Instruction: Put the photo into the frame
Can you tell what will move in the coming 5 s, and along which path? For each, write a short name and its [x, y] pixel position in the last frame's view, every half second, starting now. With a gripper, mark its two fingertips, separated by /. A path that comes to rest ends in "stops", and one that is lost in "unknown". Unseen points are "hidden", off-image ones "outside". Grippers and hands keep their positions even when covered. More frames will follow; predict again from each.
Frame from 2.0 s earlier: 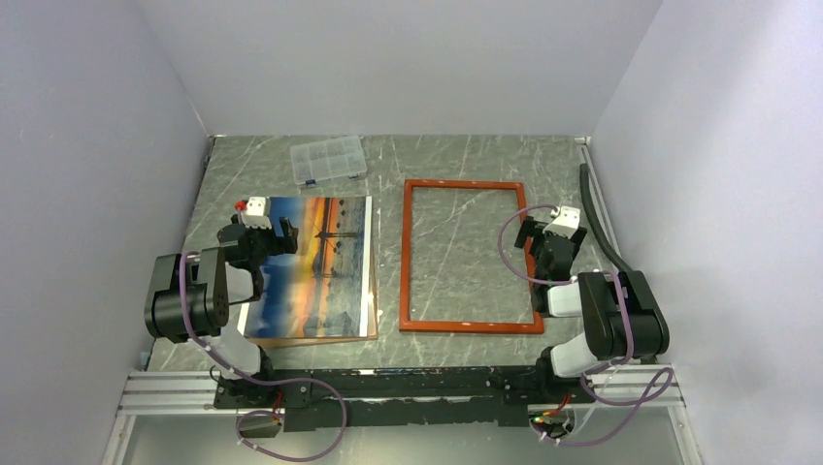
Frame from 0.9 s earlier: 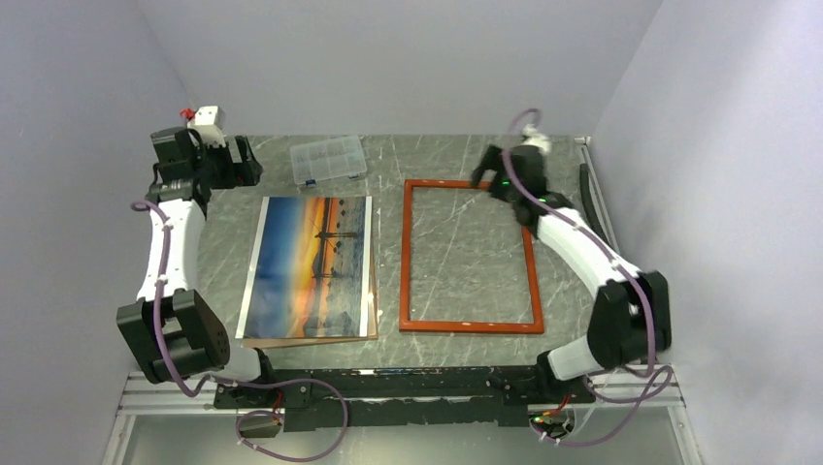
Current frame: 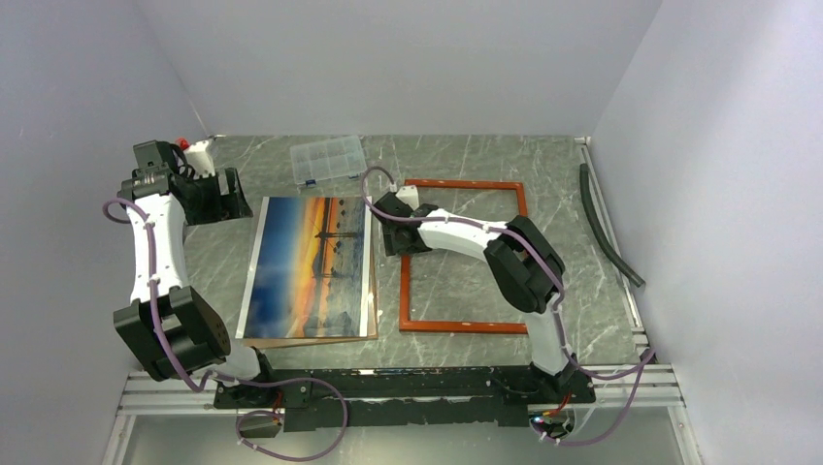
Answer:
wooden picture frame: [468, 254] [461, 251] [424, 220] [395, 213] [375, 220] [384, 218] [396, 214] [407, 211] [419, 213] [434, 228] [445, 240]
robot's left gripper: [218, 219]/[251, 213] [225, 223]/[257, 217] [258, 225]/[287, 225] [294, 205]/[320, 211] [311, 205]/[334, 212] [332, 202]/[355, 211] [357, 197]/[379, 209] [360, 197]/[382, 209] [346, 202]/[372, 215] [315, 223]/[341, 233] [337, 234]/[358, 246]
robot's right gripper: [397, 250]/[420, 247] [399, 249]/[406, 248] [366, 199]/[374, 200] [351, 182]/[357, 186] [346, 173]/[350, 179] [352, 166]/[361, 181] [365, 150]/[385, 166] [388, 174]/[410, 182] [431, 181]/[440, 183] [472, 208]/[481, 209] [502, 238]/[511, 237]

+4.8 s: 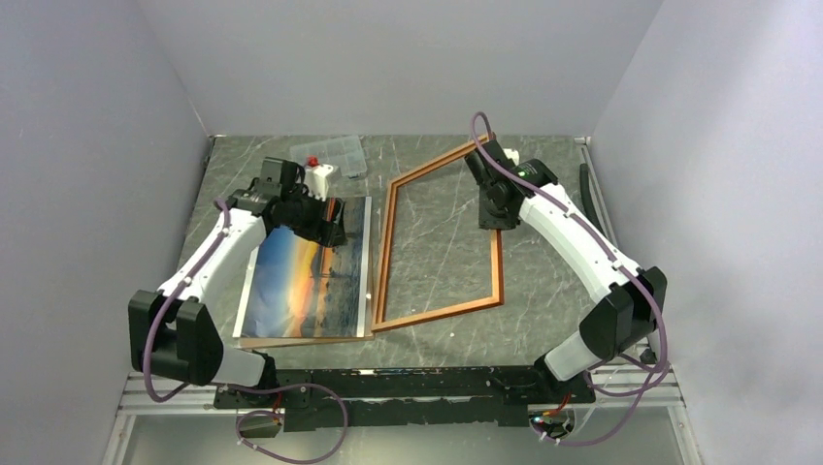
wooden picture frame: [442, 236] [449, 245] [446, 249] [446, 251] [447, 253] [448, 253] [449, 254] [449, 254] stops
robot's left gripper: [322, 231]/[347, 241] [343, 236]/[362, 247] [352, 241]/[371, 253] [337, 235]/[358, 245] [295, 227]/[318, 231] [275, 223]/[298, 225] [260, 225]/[285, 227] [214, 223]/[244, 221] [203, 253]/[234, 249] [216, 266]/[244, 262] [206, 264]/[232, 263]
robot's right gripper: [491, 227]/[501, 227] [512, 249]/[520, 249] [518, 259]/[527, 257] [511, 265]/[520, 263] [515, 269]/[529, 266] [515, 269]/[538, 264] [496, 259]/[525, 259] [433, 232]/[462, 233] [379, 252]/[403, 248] [387, 258]/[409, 253] [354, 262]/[386, 257]

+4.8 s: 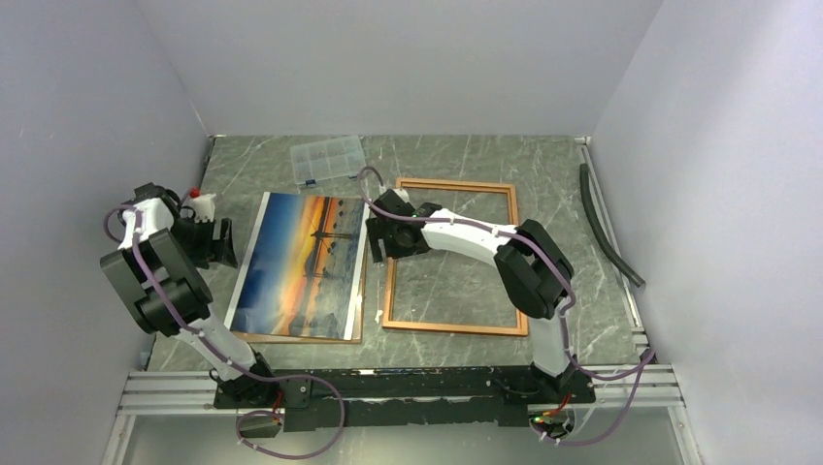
sunset photo: [300, 266] [300, 266] [300, 266] [300, 266] [299, 266] [296, 264] [293, 262] [290, 262] [284, 265] [280, 263] [292, 263]
clear plastic sheet: hidden hidden hidden hidden hidden hidden hidden [293, 261] [297, 263] [313, 258] [352, 245]
robot's left gripper: [209, 267]/[236, 265] [219, 266]/[237, 265] [213, 259]/[228, 258] [223, 266]/[235, 265] [230, 267]/[240, 267] [231, 267]/[240, 267] [232, 267]/[240, 267] [230, 269]/[238, 269] [218, 266]/[228, 266] [223, 271]/[231, 271] [242, 270]/[249, 271]
robot's right gripper: [379, 259]/[409, 253] [347, 264]/[380, 261] [349, 260]/[382, 261] [337, 257]/[367, 262] [334, 255]/[362, 264] [329, 250]/[357, 259] [312, 242]/[333, 250] [312, 250]/[330, 259] [322, 253]/[331, 259] [347, 246]/[348, 246] [407, 213]/[407, 213]

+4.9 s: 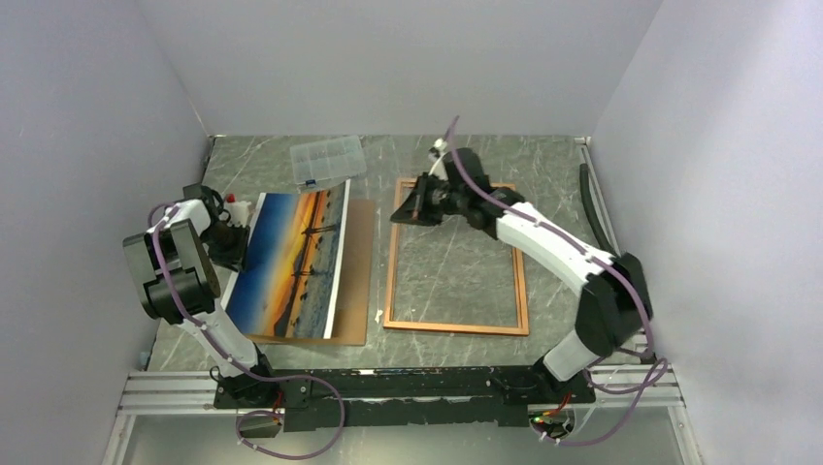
wooden picture frame: [455, 256] [455, 256] [455, 256] [455, 256] [455, 256] [455, 256] [450, 260] [447, 262] [447, 262] [437, 266] [432, 268]
clear plastic sheet: [342, 248] [402, 232] [440, 229] [463, 228] [458, 233] [452, 240] [448, 236] [444, 233] [424, 229] [425, 246] [429, 255]
robot's left gripper: [239, 270]/[246, 270] [229, 226]/[245, 227] [335, 220]/[358, 230] [380, 238]/[399, 246] [390, 249]/[396, 253] [389, 249]/[394, 253] [382, 249]/[389, 254] [357, 201]/[383, 215] [273, 193]/[307, 198] [259, 212]/[292, 216] [279, 221]/[310, 226]
robot's right gripper: [394, 218]/[394, 218] [445, 201]/[445, 201] [499, 210]/[499, 210] [513, 221]/[514, 221] [504, 224]/[504, 224] [489, 236]/[489, 236] [483, 235]/[483, 235] [481, 219]/[481, 219] [457, 207]/[457, 207] [453, 221]/[453, 221] [467, 221]/[467, 221]

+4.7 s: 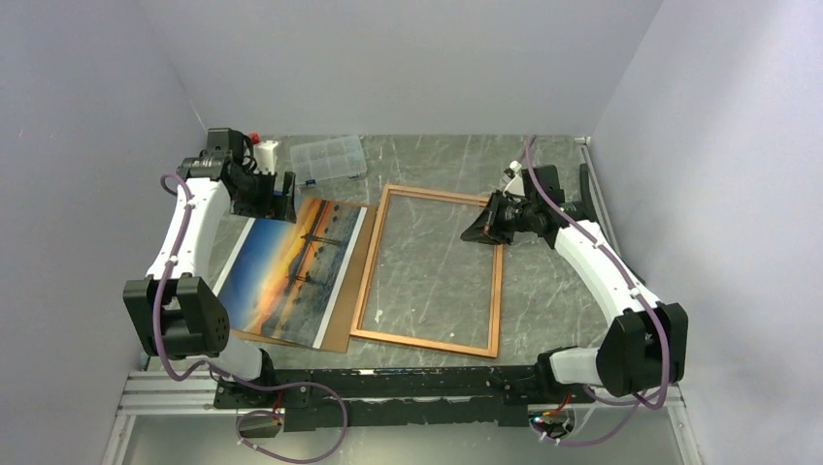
robot's left gripper: [263, 216]/[295, 219] [287, 224]/[318, 230] [253, 208]/[286, 209] [240, 219]/[273, 218] [262, 233]/[290, 234] [322, 250]/[342, 255] [344, 261]/[357, 265] [347, 266]/[359, 270] [351, 266]/[360, 268] [356, 270]/[360, 270] [357, 271]/[360, 271]
robot's right gripper: [462, 236]/[463, 236] [468, 200]/[469, 200] [440, 209]/[440, 209] [451, 237]/[451, 237] [456, 238]/[456, 238] [464, 245]/[464, 245] [466, 247]/[466, 247] [469, 254]/[469, 254] [471, 254]/[472, 254] [473, 254]/[473, 254] [472, 244]/[472, 244]

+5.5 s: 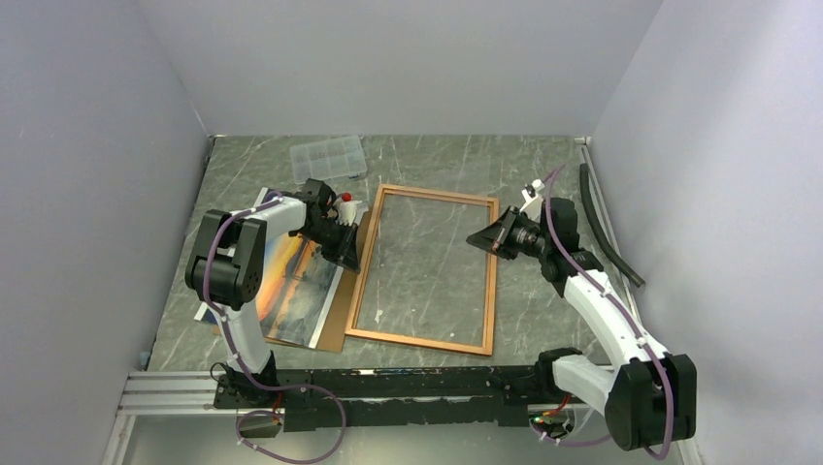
robot's right gripper: [469, 238]/[469, 238] [467, 233]/[467, 233] [465, 231]/[466, 231] [464, 230]/[464, 231] [462, 231]/[462, 231] [461, 230]/[461, 230] [462, 231]/[462, 231] [466, 236]/[466, 236] [467, 246]/[467, 246] [470, 255]/[470, 255] [471, 260]/[471, 260]

